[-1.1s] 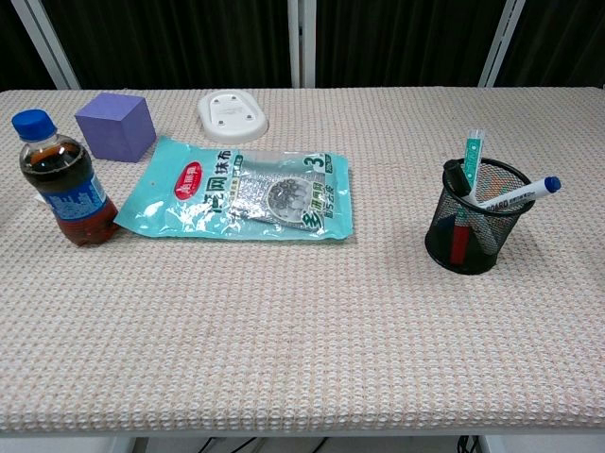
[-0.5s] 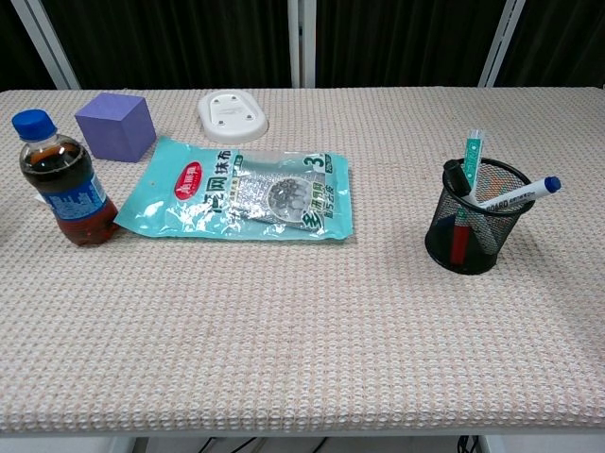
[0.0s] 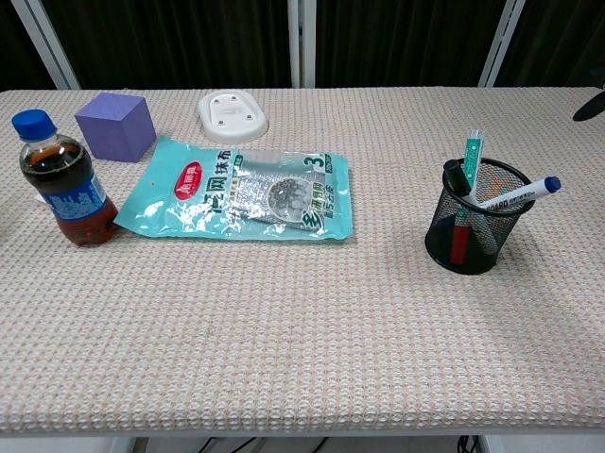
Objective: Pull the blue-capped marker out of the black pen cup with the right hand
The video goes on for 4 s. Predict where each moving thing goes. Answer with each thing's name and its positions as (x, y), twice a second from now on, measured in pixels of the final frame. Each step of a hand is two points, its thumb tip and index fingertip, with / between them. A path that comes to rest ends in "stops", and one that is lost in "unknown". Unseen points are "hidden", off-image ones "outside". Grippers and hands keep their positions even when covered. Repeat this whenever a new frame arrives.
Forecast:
blue-capped white marker: (501, 202) (501, 202) (501, 202) (498, 200) (510, 182) (567, 99) (594, 103) (579, 174) (568, 207)
right robot hand: (603, 179)/(574, 119) (549, 206)/(523, 150) (531, 209)/(518, 176) (527, 199)/(526, 181) (542, 181)/(538, 160) (591, 116)/(594, 93) outside (603, 179)/(594, 144) outside

